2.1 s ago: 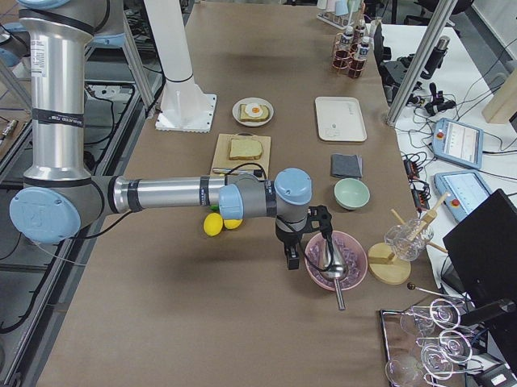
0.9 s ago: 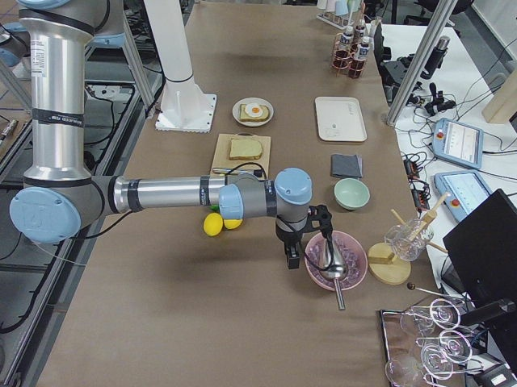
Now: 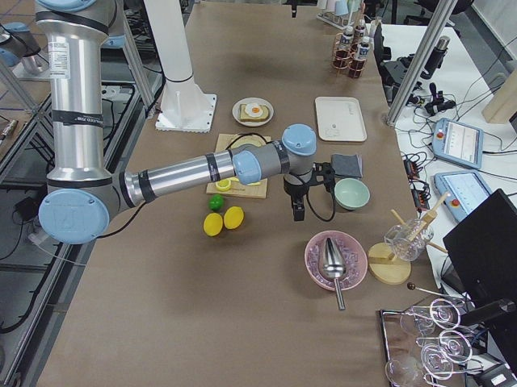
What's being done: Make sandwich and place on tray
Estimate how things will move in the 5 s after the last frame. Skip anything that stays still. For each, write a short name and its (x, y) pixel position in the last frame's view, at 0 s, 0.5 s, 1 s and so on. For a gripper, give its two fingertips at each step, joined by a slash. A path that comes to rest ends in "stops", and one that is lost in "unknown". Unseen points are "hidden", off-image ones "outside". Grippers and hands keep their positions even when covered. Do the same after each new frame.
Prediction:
robot's left gripper: (294, 11)/(293, 15) (292, 31)/(290, 34) (286, 58)/(285, 61) (281, 68)/(280, 71) (281, 69)/(280, 71) (290, 68)/(287, 71) (289, 63)/(287, 64) (289, 66)/(289, 68) (287, 70)/(287, 71) (287, 72)/(285, 73) (291, 68)/(289, 68)
robot's right gripper: (293, 196)/(297, 220) (289, 155)/(292, 177) (277, 135)/(278, 155) (260, 134)/(261, 152) (254, 130)/(256, 148) (265, 120)/(267, 139) (272, 115)/(272, 135) (272, 116)/(271, 136) (269, 124)/(267, 144) (261, 135)/(259, 155) (253, 144)/(252, 163)

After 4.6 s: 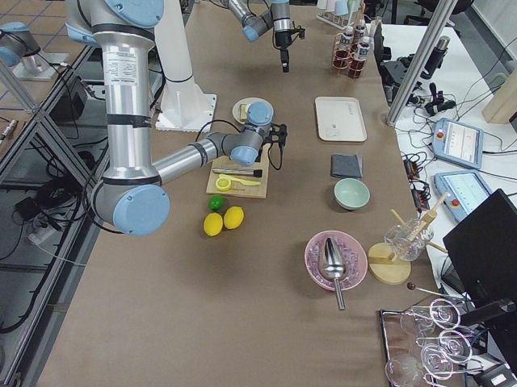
plain bread slice: (246, 149) (246, 149) (246, 149) (246, 149) (246, 149) (246, 148) (250, 136) (255, 123) (258, 113) (257, 111) (256, 110)
robot's left gripper: (287, 71)/(285, 72) (292, 67)/(290, 68) stops
robot's right gripper: (259, 138)/(257, 157) (252, 145)/(251, 163) (248, 145)/(247, 161) (245, 145)/(244, 160) (244, 150)/(243, 158) (245, 151)/(244, 152) (251, 140)/(251, 142) (259, 127)/(259, 128) (260, 111)/(260, 112) stops

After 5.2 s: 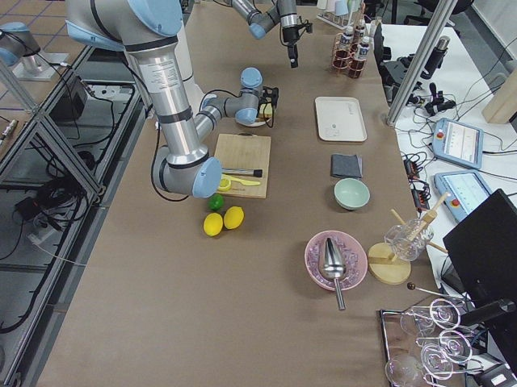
plain bread slice: (255, 109) (255, 108) (255, 108) hidden hidden hidden hidden hidden hidden (311, 95) (333, 100)
round white plate: (253, 112) (253, 112) (253, 112) (253, 112) (253, 112) (253, 112) (253, 112) hidden hidden (306, 101) (329, 108)
egg-topped bread slice: (254, 113) (254, 113) (254, 113) (254, 113) (254, 113) (254, 113) (254, 113) hidden hidden (307, 103) (329, 109)
robot's left gripper: (296, 66)/(293, 67) (292, 69)/(291, 69) (281, 80)/(280, 82) (267, 91)/(265, 94) (259, 96)/(257, 98) (254, 100)/(253, 101) (253, 101)/(252, 101) (257, 97)/(256, 97) (271, 89)/(271, 89) (297, 89)/(297, 89) (320, 98)/(321, 98)
robot's right gripper: (258, 108)/(257, 113) (266, 94)/(263, 110) (282, 107)/(278, 125) (284, 112)/(280, 130) (284, 108)/(280, 127) (284, 107)/(280, 126) (283, 108)/(279, 127) (281, 109)/(277, 128) (279, 105)/(275, 125) stops

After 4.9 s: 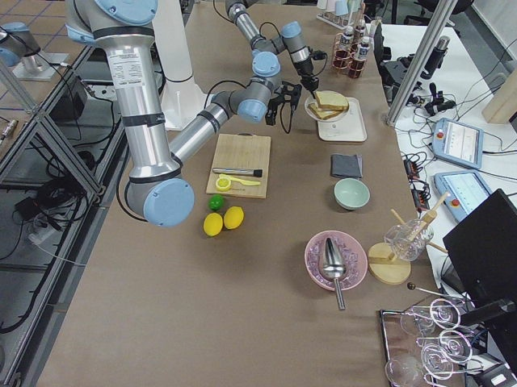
plain bread slice: (331, 100) (345, 102) (351, 102) (347, 106) (342, 110) stops
round white plate: (326, 107) (342, 109) (349, 110) (344, 114) (339, 118) stops
egg-topped bread slice: (326, 109) (341, 111) (348, 111) (343, 115) (338, 119) stops
robot's left gripper: (318, 98)/(318, 98) (330, 99)/(331, 99) (334, 98)/(334, 98) (331, 101)/(331, 101) (325, 103)/(327, 103) (330, 88)/(340, 90) (333, 58)/(342, 60) (321, 30)/(323, 36) (313, 4)/(312, 12) outside outside
robot's right gripper: (279, 103)/(273, 123) (279, 102)/(273, 122) (279, 101)/(274, 121) (279, 101)/(274, 121) (279, 101)/(274, 121) (280, 101)/(275, 121) (288, 112)/(284, 132) (296, 170)/(299, 190) (298, 226)/(303, 250) (302, 244)/(307, 271) (302, 252)/(305, 280)

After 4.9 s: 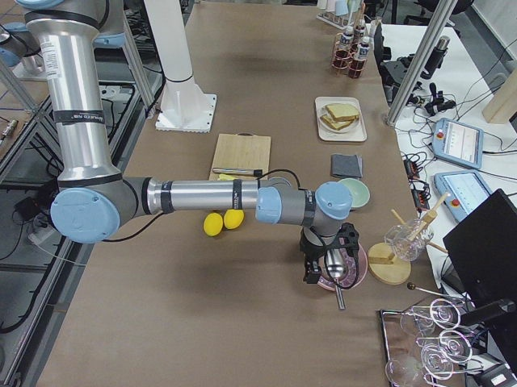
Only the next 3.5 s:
robot's right gripper: (302, 251)/(306, 279) (300, 260)/(302, 289) (298, 266)/(297, 296) stops

